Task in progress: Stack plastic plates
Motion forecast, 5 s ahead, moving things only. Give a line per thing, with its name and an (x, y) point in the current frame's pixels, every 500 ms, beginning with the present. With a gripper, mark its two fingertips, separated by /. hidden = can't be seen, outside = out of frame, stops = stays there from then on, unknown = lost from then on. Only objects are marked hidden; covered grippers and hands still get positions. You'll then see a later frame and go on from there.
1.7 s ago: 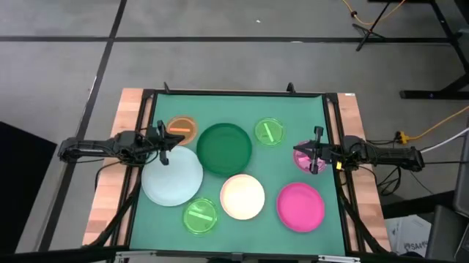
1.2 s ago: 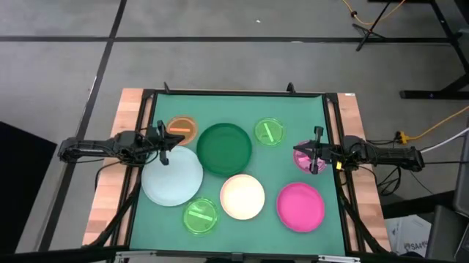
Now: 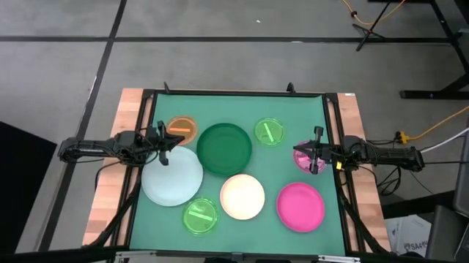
robot's left gripper: (185, 137)/(185, 137) (181, 126)/(183, 131) (179, 122)/(181, 127) (174, 112)/(176, 116) (189, 101)/(194, 106) (217, 87)/(221, 93) (233, 83)/(237, 88) (226, 99)/(231, 104) (217, 112)/(222, 117) (213, 118)/(218, 123) (208, 125)/(212, 130)

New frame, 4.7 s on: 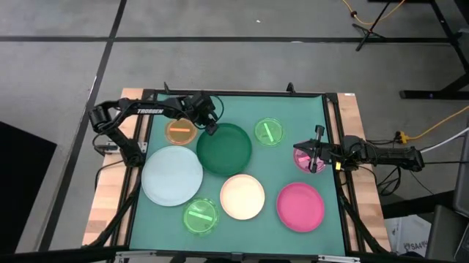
dark green plate: (224, 149) (224, 149) (223, 148) (223, 148) (224, 149) (228, 148) (225, 150) (198, 166) (177, 175) (169, 176) (170, 175)
robot's left gripper: (211, 121)/(216, 126) (206, 126)/(211, 131) (206, 128)/(210, 132) (207, 129)/(209, 130) (209, 132)/(210, 132) (216, 127)/(216, 127) (217, 128)/(217, 128) (201, 141)/(201, 141) (183, 149)/(183, 149) (175, 150)/(175, 150) (176, 149)/(176, 150)

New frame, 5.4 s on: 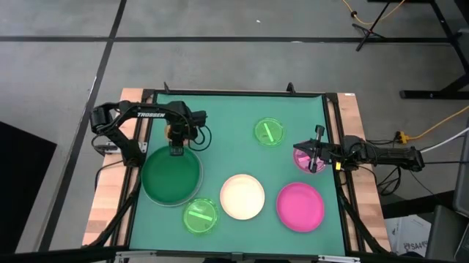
robot's left gripper: (174, 144)/(174, 148) (173, 143)/(173, 148) (177, 140)/(177, 145) (207, 127)/(208, 132) (223, 118)/(224, 123) stops
robot's right gripper: (294, 146)/(294, 146) (294, 146)/(294, 146) (294, 146)/(294, 146) (295, 141)/(296, 136) (299, 138)/(301, 131) (292, 141)/(293, 134) (286, 153)/(285, 146) (284, 161)/(282, 154) (283, 163)/(281, 157) (285, 165)/(283, 159) (287, 172)/(284, 166)

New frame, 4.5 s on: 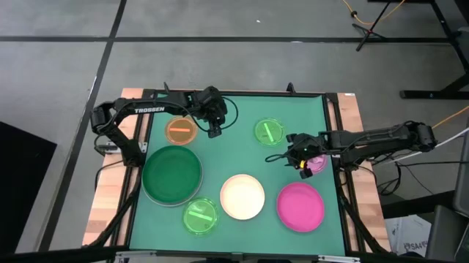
robot's right gripper: (285, 165)/(283, 159) (287, 172)/(284, 166) (290, 182)/(287, 176) (292, 183)/(288, 177) (294, 187)/(291, 182) (296, 189)/(292, 184) (294, 186)/(292, 184) (292, 186)/(291, 185) stops

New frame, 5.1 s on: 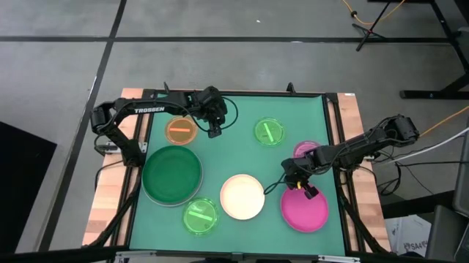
bright pink plate: (304, 208) (305, 209) (305, 211) (301, 210) (293, 201) (282, 181) (277, 158) (271, 140) (265, 126) (262, 122) (260, 121)
robot's left gripper: (223, 118)/(224, 123) (223, 118)/(224, 123) (223, 118)/(224, 123) (224, 117)/(225, 122) (224, 117)/(225, 122) (227, 118)/(228, 123) (234, 118)/(236, 123) (247, 112)/(249, 118) (247, 107)/(249, 113) (245, 105)/(248, 111) (244, 104)/(248, 109)
robot's right gripper: (290, 188)/(290, 188) (290, 190)/(290, 190) (288, 192)/(288, 192) (287, 189)/(287, 189) (284, 180)/(284, 180) (279, 157)/(279, 157) (282, 137)/(282, 137) (282, 119)/(282, 119) (280, 109)/(280, 109) (276, 105)/(276, 105) (274, 103)/(274, 103)

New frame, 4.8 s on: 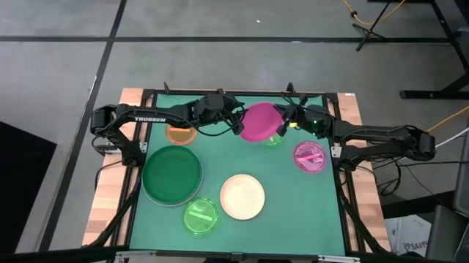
bright pink plate: (261, 121) (260, 120) (258, 119) (256, 120) (254, 122) (228, 139) (202, 155) (180, 167) (173, 174) stops
robot's left gripper: (244, 104)/(248, 109) (244, 104)/(248, 109) (245, 105)/(246, 107) (244, 103)/(245, 104) (243, 105)/(243, 106) (226, 114)/(227, 114) (201, 136)/(201, 137) (184, 144)/(184, 145) (179, 154)/(179, 155) stops

